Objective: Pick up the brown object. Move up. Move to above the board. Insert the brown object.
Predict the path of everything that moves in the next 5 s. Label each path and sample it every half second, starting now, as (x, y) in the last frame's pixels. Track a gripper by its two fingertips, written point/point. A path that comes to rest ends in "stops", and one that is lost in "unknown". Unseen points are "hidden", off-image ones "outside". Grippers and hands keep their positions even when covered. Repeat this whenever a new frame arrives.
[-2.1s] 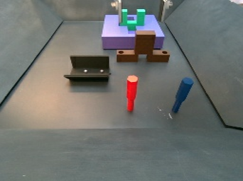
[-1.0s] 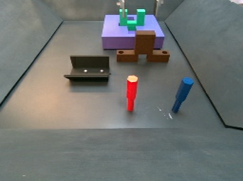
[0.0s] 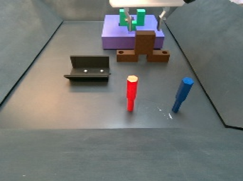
brown T-shaped block: (144, 48) (144, 48) (145, 48) (147, 48) (147, 48) (147, 47) (146, 45) (148, 26) hidden hidden hidden
gripper: (130, 29)/(156, 29) (134, 34)/(160, 33) (134, 41)/(159, 40) (139, 42)/(155, 41) (141, 41)/(152, 41) (141, 40)/(152, 40) (140, 39)/(151, 38) (141, 24)/(153, 24) outside outside outside

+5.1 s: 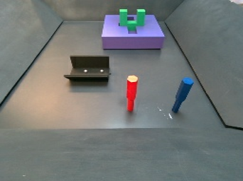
brown T-shaped block: hidden hidden hidden hidden hidden hidden hidden (136, 1) (133, 6) (131, 12) (131, 16)
gripper: outside outside outside outside outside outside outside outside outside outside/(129, 1) (130, 5)/(130, 7)

